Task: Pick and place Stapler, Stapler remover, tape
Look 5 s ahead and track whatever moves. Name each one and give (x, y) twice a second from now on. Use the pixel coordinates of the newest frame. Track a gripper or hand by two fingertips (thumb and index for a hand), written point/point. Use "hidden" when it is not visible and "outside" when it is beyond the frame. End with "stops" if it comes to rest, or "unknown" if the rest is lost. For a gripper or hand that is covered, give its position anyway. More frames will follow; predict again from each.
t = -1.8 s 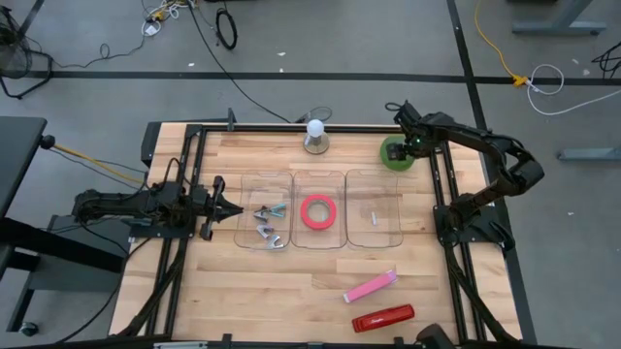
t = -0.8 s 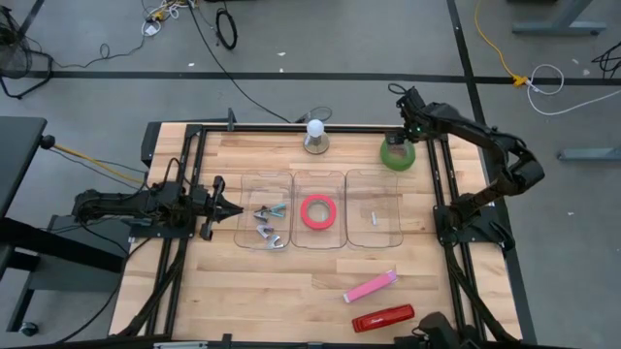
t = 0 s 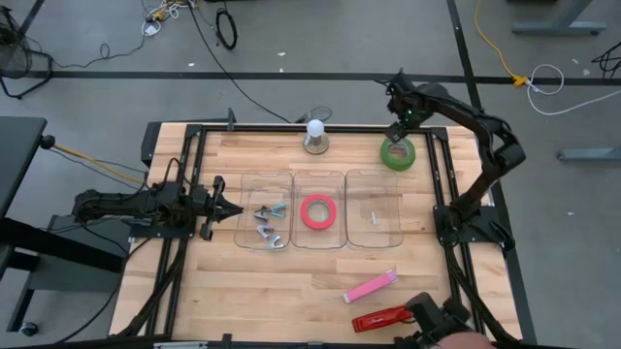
human hand: (428, 345)/(451, 323) (409, 337)/(439, 315) (401, 335)/(434, 312) stops
robot's right gripper: (399, 133)/(410, 125) (397, 144)/(404, 133) (397, 148)/(402, 137) (398, 146)/(403, 137) (399, 143)/(404, 134) (395, 147)/(402, 135) (397, 150)/(403, 139) (399, 148)/(404, 140) (400, 147)/(403, 141) stops

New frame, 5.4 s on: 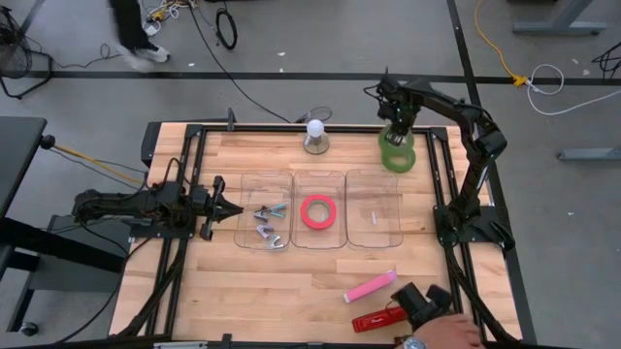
green tape roll: (396, 142) (391, 128) (380, 127) (360, 139) (343, 159) (338, 173) (335, 187) (331, 195) (326, 200) (321, 205) (321, 206)
human hand: (404, 336)/(437, 310) (414, 341)/(444, 312) (436, 347)/(458, 335) outside outside outside outside outside outside outside outside
robot's right gripper: (400, 133)/(402, 128) (396, 119)/(399, 114) (384, 119)/(387, 114) (363, 130)/(366, 125) (343, 149)/(345, 144) (333, 169)/(334, 163) (332, 179)/(332, 173) (332, 183)/(333, 177) (325, 190)/(325, 184) (320, 196)/(320, 190) (321, 195)/(321, 190)

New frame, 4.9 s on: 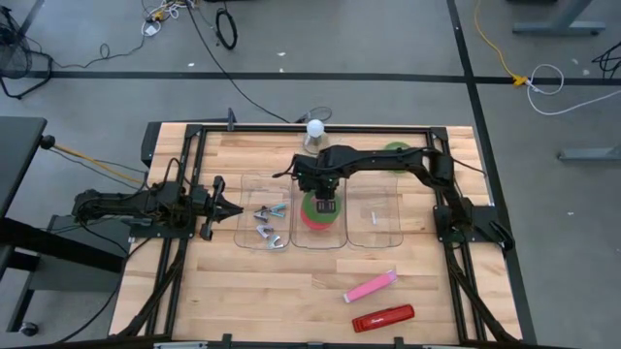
robot's right gripper: (321, 194)/(321, 189) (319, 194)/(319, 188) (320, 194)/(320, 187) (319, 200)/(319, 188) (319, 184)/(320, 172) (322, 170)/(324, 157) (324, 165)/(325, 157) (326, 154)/(327, 150) (338, 131)/(338, 131) (356, 118)/(356, 118) (374, 122)/(374, 122)

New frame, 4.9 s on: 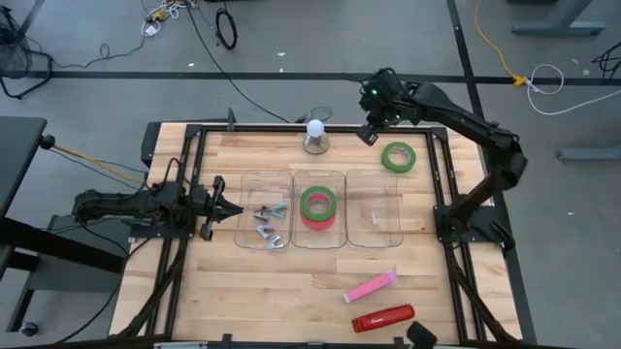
robot's right gripper: (369, 119)/(369, 119) (396, 132)/(396, 132) (402, 138)/(402, 137) (396, 149)/(396, 149) (389, 150)/(392, 150) (383, 152)/(395, 149) (380, 157)/(394, 154) (379, 159)/(393, 156) (380, 164)/(392, 160) stops

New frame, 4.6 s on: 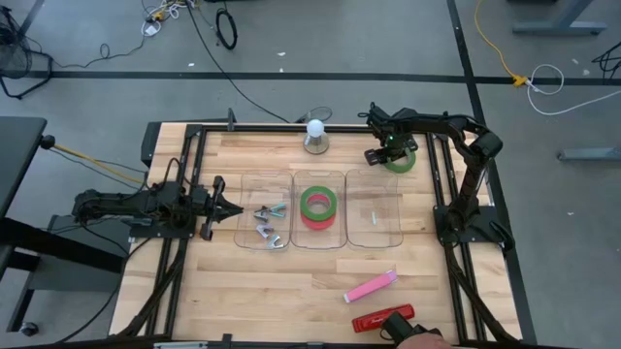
green tape roll: (399, 158) (399, 158) (400, 159) (401, 152) (397, 138) (389, 135) (379, 139) (369, 143) (358, 144) (351, 154) (336, 174)
robot's right gripper: (382, 163)/(390, 161) (383, 164)/(388, 162) (384, 165)/(389, 163) (384, 158)/(389, 157) (381, 144)/(386, 142) (373, 137)/(378, 135) (367, 144)/(371, 141) (360, 157)/(362, 154) (350, 160)/(352, 155) (351, 171)/(351, 166) (346, 194)/(344, 189)

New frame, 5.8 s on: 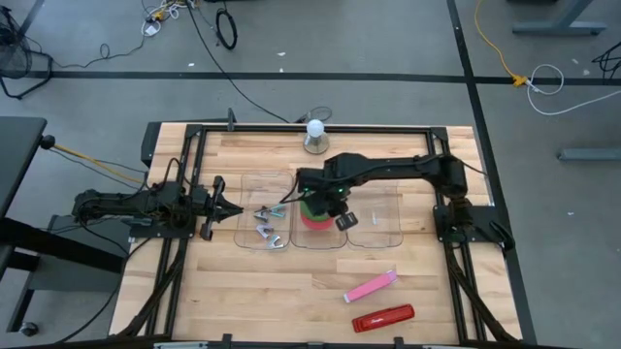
robot's right gripper: (331, 213)/(329, 208) (328, 217)/(326, 213) (326, 218)/(324, 213) (326, 219)/(324, 212) (327, 221)/(323, 209) (327, 215)/(322, 201) (328, 226)/(323, 211) (320, 250)/(315, 234) (335, 284)/(326, 268) (353, 308)/(340, 287) (371, 298)/(359, 278)

